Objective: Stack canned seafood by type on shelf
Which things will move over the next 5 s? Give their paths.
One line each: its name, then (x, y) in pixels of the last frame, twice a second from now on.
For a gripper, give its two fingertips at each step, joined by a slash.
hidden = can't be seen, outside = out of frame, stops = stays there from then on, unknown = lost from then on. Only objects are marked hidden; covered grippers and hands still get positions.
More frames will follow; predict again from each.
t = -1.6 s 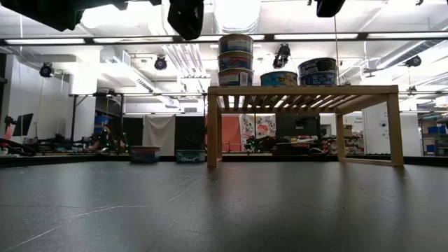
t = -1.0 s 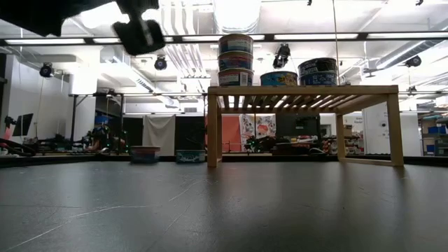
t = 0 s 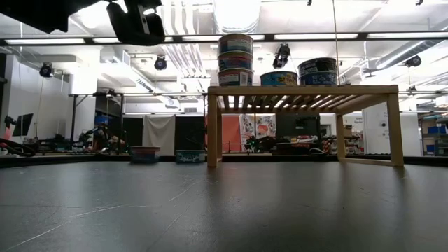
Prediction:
dark blue tuna can: hidden hidden hidden (305, 2) (312, 22) (312, 31) (314, 37) (316, 42) (319, 47) (317, 48) (315, 52)
right gripper: outside outside outside (312, 3)/(311, 0) (317, 24)/(319, 0) (317, 34)/(320, 10) (314, 42)/(321, 17) (311, 49)/(322, 24) (307, 56)/(323, 31) (308, 58)/(322, 33) (325, 51)/(322, 35)

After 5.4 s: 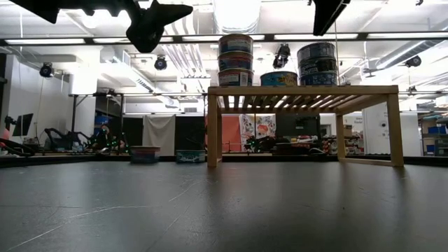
teal skipjack tuna can: (190, 156) (190, 156) (190, 156) (190, 156) (190, 156) (188, 156) (177, 157) (166, 157) (156, 159) (146, 161) (136, 162)
left gripper: (193, 8)/(186, 0) (188, 4)/(181, 0) (168, 42)/(162, 27) (145, 107)/(141, 104) (183, 104)/(180, 102) (181, 128)/(178, 127) (169, 138)/(167, 137) (158, 148)/(155, 147) (147, 149)/(146, 148) (136, 147)/(137, 146) (126, 146)/(129, 145)
right gripper: (320, 36)/(314, 33) outside outside outside (319, 14)/(316, 10) (307, 27)/(303, 23) (307, 33)/(304, 29) (308, 39)/(304, 35) (298, 52)/(294, 48) (285, 68)/(281, 63) (272, 83)/(268, 78)

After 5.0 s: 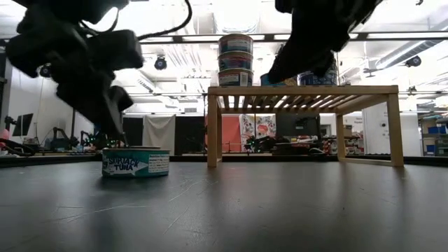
teal skipjack tuna can: (136, 162) (136, 162) (136, 162) (151, 163) (171, 165) (171, 165) (173, 164) (176, 161) (174, 160) (150, 139) (160, 140)
left gripper: (126, 146)/(129, 145) (115, 147)/(119, 146) (116, 148)/(119, 147) (139, 148)/(142, 147) (151, 142)/(155, 140) (142, 138)/(146, 134) (145, 147)/(150, 144) (146, 148)/(150, 144) (144, 149)/(149, 146) (139, 163)/(145, 160) (143, 145)/(148, 141)
right gripper: (272, 83)/(268, 78) (284, 72)/(280, 67) (290, 66)/(285, 60) (285, 67)/(280, 60) (272, 86)/(267, 80) (245, 122)/(240, 115) (228, 130)/(223, 122) (224, 126)/(219, 118) (227, 130)/(213, 115) (209, 139)/(182, 115) (200, 128)/(170, 108)

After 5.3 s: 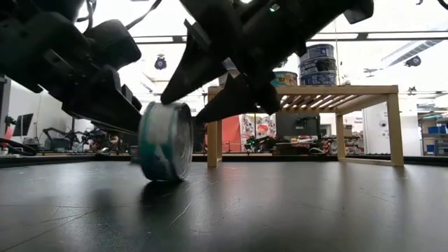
teal skipjack tuna can: (166, 141) (176, 143) (181, 143) (185, 144) (189, 144) (191, 145) (194, 145) (200, 144) (217, 133) (240, 97) (246, 62)
left gripper: (146, 134)/(150, 130) (149, 129)/(154, 123) (150, 131)/(155, 125) (150, 133)/(155, 127) (151, 134)/(156, 129) (168, 140)/(172, 135) (181, 144)/(185, 139) (181, 142)/(185, 137) (173, 105)/(178, 100) (164, 32)/(164, 27) (175, 10)/(172, 1)
right gripper: (195, 121)/(163, 103) (202, 133)/(167, 111) (203, 132)/(167, 112) (204, 131)/(168, 114) (205, 130)/(169, 115) (209, 129)/(173, 119) (212, 129)/(178, 123) (213, 132)/(184, 127) (226, 122)/(206, 120) (249, 84)/(239, 84) (260, 52)/(252, 49)

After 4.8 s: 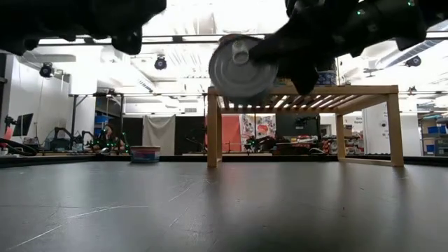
teal skipjack tuna can: (243, 68) (251, 54) (259, 40) (267, 27) (267, 26) (255, 22) (229, 17) (231, 12) (231, 13) (240, 8) (271, 1)
left gripper: (166, 6)/(160, 0) (189, 16)/(191, 4) (212, 26)/(223, 7) (235, 36)/(255, 11) (241, 28)/(263, 8) (232, 23)/(250, 5) (215, 29)/(223, 4) (224, 27)/(225, 1) (224, 32)/(224, 0) (222, 34)/(221, 0) (222, 37)/(223, 0)
right gripper: (256, 57)/(249, 54) (265, 45)/(258, 41) (273, 33)/(267, 29) (281, 20)/(277, 16) (283, 22)/(278, 13) (291, 30)/(285, 0) outside (256, 29)/(266, 0) (244, 31)/(255, 3) (249, 19)/(257, 1) (279, 3)/(283, 0)

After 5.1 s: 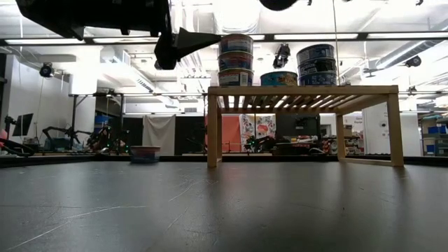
teal skipjack tuna can: (279, 0) (330, 24) (360, 28) (359, 5) (371, 34) (373, 50) (369, 46) (374, 57) (371, 64) (367, 63) (364, 59)
left gripper: (222, 37)/(224, 0) (221, 38)/(225, 0) (221, 40)/(227, 1) (221, 41)/(228, 2) (221, 44)/(228, 6) stops
right gripper: (286, 0)/(290, 0) (336, 21)/(340, 7) (366, 23)/(369, 7) (364, 2)/(367, 1) (380, 27)/(384, 12) (382, 45)/(387, 29) (375, 42)/(384, 27) (382, 52)/(387, 38) (379, 59)/(383, 44) (375, 61)/(378, 43) (370, 59)/(376, 41)

